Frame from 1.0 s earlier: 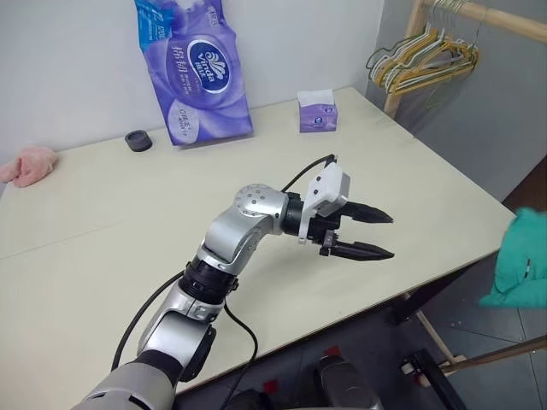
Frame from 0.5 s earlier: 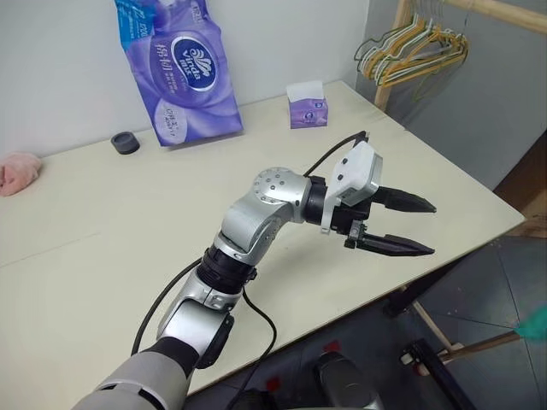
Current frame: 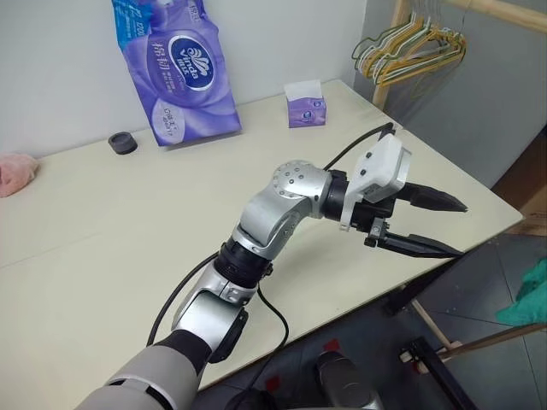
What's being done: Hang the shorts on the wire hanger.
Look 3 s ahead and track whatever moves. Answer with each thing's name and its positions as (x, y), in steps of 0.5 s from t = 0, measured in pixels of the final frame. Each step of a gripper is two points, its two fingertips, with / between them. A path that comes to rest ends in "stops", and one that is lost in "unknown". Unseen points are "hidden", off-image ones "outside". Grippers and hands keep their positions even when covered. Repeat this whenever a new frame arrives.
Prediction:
green shorts: (531, 298) (533, 299) (532, 306) (531, 314) (529, 307) (523, 318) hidden
left gripper: (468, 209)/(464, 254) (479, 210)/(473, 256) (488, 214)/(480, 261) (492, 216)/(484, 263) (449, 203)/(447, 245) (289, 174)/(310, 189) (168, 222)/(203, 220)
right gripper: outside outside outside outside outside (430, 181)/(476, 171) (344, 202)/(379, 190)

